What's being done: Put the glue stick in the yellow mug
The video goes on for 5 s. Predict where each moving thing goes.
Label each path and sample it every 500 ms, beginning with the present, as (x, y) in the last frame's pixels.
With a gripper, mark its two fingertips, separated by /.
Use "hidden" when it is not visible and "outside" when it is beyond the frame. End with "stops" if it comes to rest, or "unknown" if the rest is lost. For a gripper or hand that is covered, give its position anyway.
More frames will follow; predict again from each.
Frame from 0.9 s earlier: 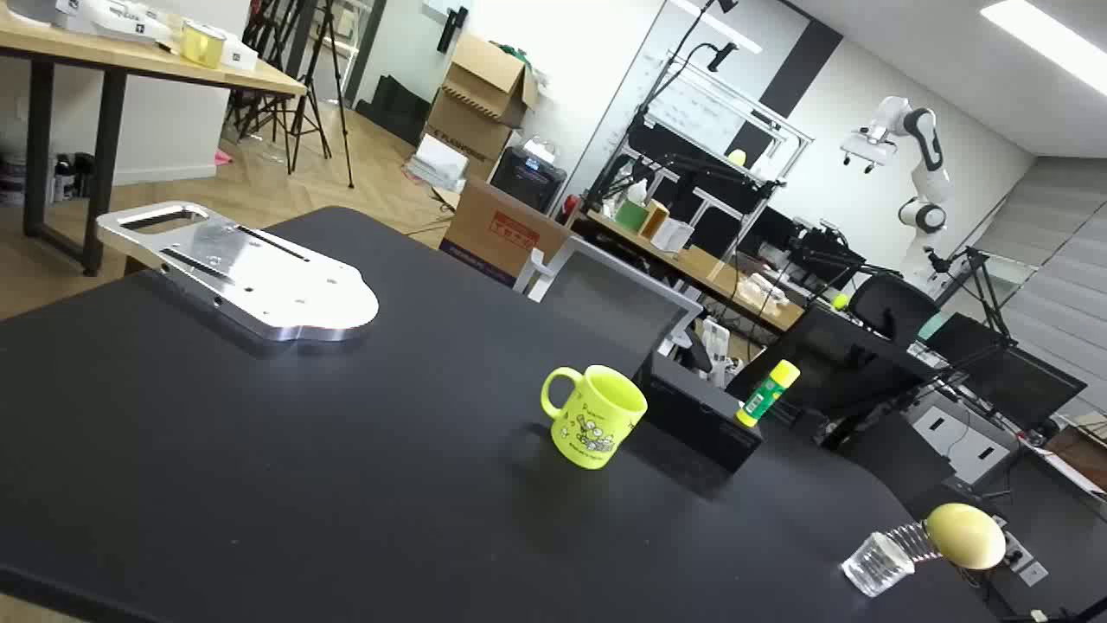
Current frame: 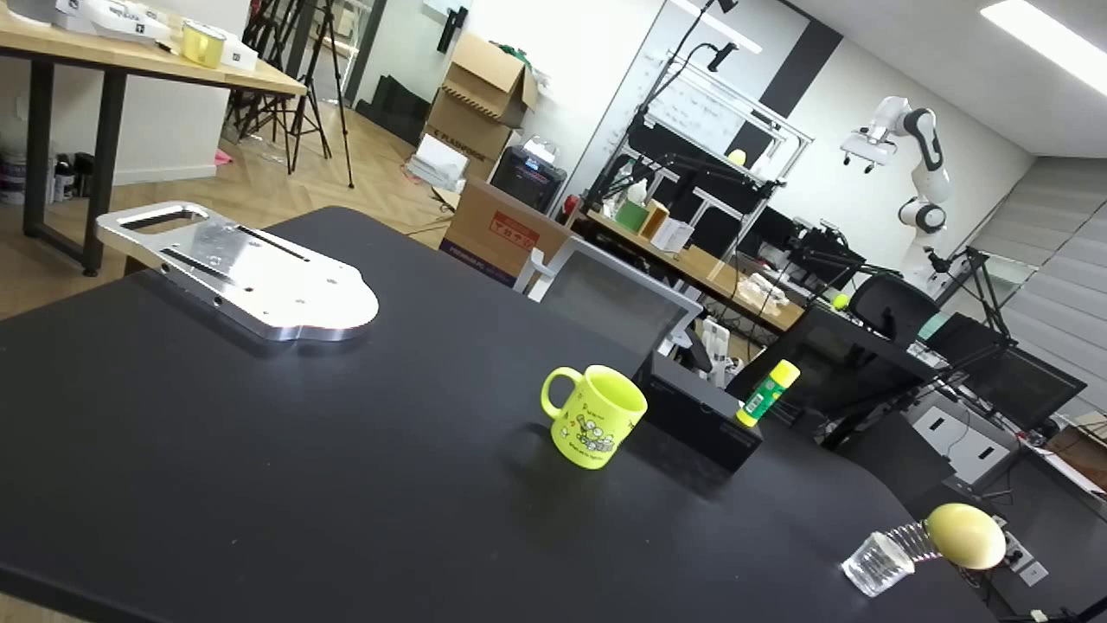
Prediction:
black robot gripper: outside outside outside outside outside outside (929, 431)/(957, 433) (867, 413)/(893, 419) (805, 387)/(828, 398) (773, 373)/(796, 385) (773, 379)/(787, 384)

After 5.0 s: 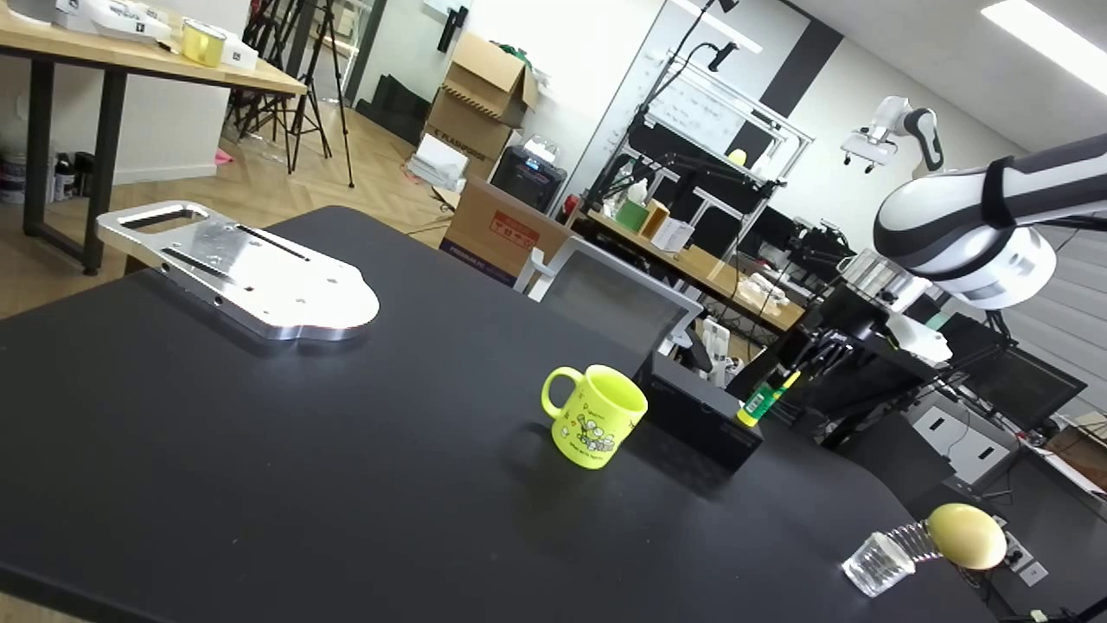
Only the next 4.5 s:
green and yellow glue stick: (768, 393) (773, 377) (772, 364) (771, 353) (767, 358) (738, 358) (681, 355) (641, 365) (620, 390) (600, 414)
black robot gripper: (773, 379)/(787, 384) (783, 363)/(795, 368) (789, 350)/(791, 347) (794, 338)/(785, 327) (789, 342)/(781, 332) (760, 344)/(751, 333) (702, 342)/(693, 331) (665, 349)/(656, 338) (651, 365)/(643, 354) (638, 381)/(631, 369)

